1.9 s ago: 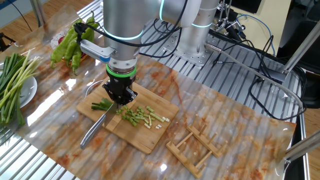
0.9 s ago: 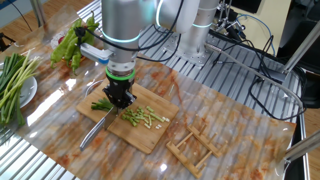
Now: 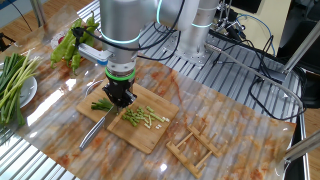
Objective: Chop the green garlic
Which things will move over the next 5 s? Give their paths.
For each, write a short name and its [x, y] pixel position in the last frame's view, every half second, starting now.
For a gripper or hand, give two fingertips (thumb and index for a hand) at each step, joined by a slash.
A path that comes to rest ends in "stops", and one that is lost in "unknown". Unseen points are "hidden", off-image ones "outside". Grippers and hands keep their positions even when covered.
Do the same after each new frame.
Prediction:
steel kitchen knife: [108, 118] [107, 115] [105, 112] [104, 113] [100, 115] [97, 118] [94, 121] [91, 124] [88, 126] [84, 129] [81, 132]
wooden cutting board: [127, 112] [127, 112] [127, 112] [127, 112] [125, 114] [123, 115] [121, 116] [119, 117] [117, 118] [115, 120] [113, 121]
green garlic leaves: [103, 105] [103, 105] [103, 105] [103, 106] [100, 108] [98, 109] [96, 111] [94, 112] [91, 114] [89, 115] [87, 117]
chopped green garlic pieces: [145, 118] [145, 118] [145, 118] [144, 118] [142, 119] [139, 121] [137, 122] [135, 123] [133, 124] [131, 126] [129, 127]
gripper: [119, 110]/[119, 110] [118, 107]/[118, 107] [116, 105]/[116, 105] [117, 104]/[116, 104] [118, 103]/[117, 103] [118, 107]/[118, 107] [118, 108]/[118, 107] [116, 110]/[115, 110] [112, 114]/[112, 114] [105, 119]/[105, 119] [97, 124]/[96, 124]

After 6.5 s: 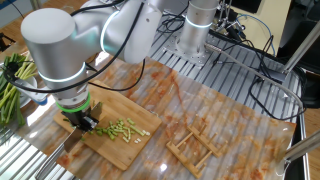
steel kitchen knife: [71, 140] [78, 137] [102, 119] [114, 108] [113, 108] [108, 115] [104, 111] [100, 108] [100, 102] [102, 101] [104, 107]
wooden cutting board: [107, 125] [107, 125] [107, 125] [107, 125] [107, 125] [107, 125] [107, 125] [107, 125] [110, 122] [115, 118] [119, 117]
green garlic leaves: [80, 121] [80, 121] [80, 121] [80, 121] [80, 121] [80, 121] [80, 121] [81, 121] [85, 120] [91, 120] [95, 120]
chopped green garlic pieces: [122, 130] [122, 130] [122, 130] [122, 130] [122, 130] [123, 130] [123, 130] [124, 130] [128, 127] [136, 122] [141, 121]
human hand: outside outside outside outside outside outside outside [103, 161]/[114, 149] [111, 158]/[121, 146] [123, 153]/[133, 142] [116, 146]/[126, 133]
gripper: [84, 131]/[84, 130] [95, 125]/[95, 124] [120, 108]/[120, 108] [128, 96]/[128, 96] [120, 104]/[120, 104] [116, 112]/[115, 112] [110, 110]/[109, 110] [110, 98]/[110, 98] [112, 84]/[112, 84] [112, 95]/[112, 95] [112, 99]/[112, 99]

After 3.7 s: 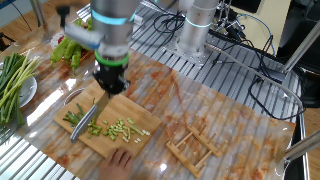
steel kitchen knife: [99, 107] [101, 98] [103, 105] [104, 107] [106, 103] [109, 100] [110, 103] [111, 100] [112, 100] [113, 101] [114, 104]
wooden cutting board: [107, 125] [112, 120] [117, 118] stops
green garlic leaves: [81, 120] [88, 120] [94, 120] [96, 120] [103, 117] [111, 113] [113, 112] stops
chopped green garlic pieces: [124, 130] [131, 125] [139, 121] stops
human hand: [103, 161]/[114, 149] [117, 155]/[126, 144] [127, 153]/[136, 141] [104, 139]/[114, 125] [98, 125]/[106, 113] [105, 119]/[112, 109] [105, 120]/[116, 107] [103, 119]/[112, 108] [92, 124]/[101, 113] [76, 133]/[86, 122] outside
gripper: [111, 95]/[110, 95] [113, 84]/[112, 84] [112, 97]/[112, 96] [112, 99]/[112, 99] [114, 92]/[114, 92] [117, 95]/[117, 95] [119, 99]/[118, 99] [119, 93]/[119, 93] [120, 96]/[119, 96] [121, 94]/[120, 94] [122, 95]/[122, 95]

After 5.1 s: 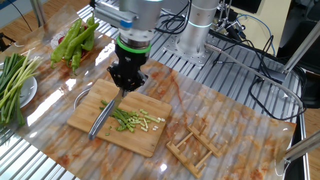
steel kitchen knife: [114, 104] [111, 118] [110, 130] [110, 132] [114, 125] [117, 117] [116, 116] [115, 116] [117, 116] stops
gripper: [124, 95]/[124, 95] [121, 112]/[121, 112] [120, 122]/[119, 121] [120, 121]/[119, 121] [122, 113]/[122, 113] [122, 110]/[122, 110] [121, 110]/[121, 110] [123, 108]/[123, 108] [124, 108]/[124, 108] [125, 109]/[125, 109] [126, 110]/[126, 110]

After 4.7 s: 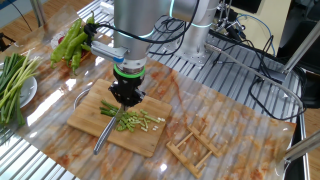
gripper: [125, 110]/[125, 109] [126, 110]/[126, 110] [126, 112]/[126, 112] [126, 114]/[126, 114] [126, 114]/[126, 114] [126, 112]/[126, 112] [127, 114]/[126, 114] [127, 116]/[126, 116] [126, 117]/[126, 117] [127, 113]/[126, 113] [127, 118]/[126, 118]

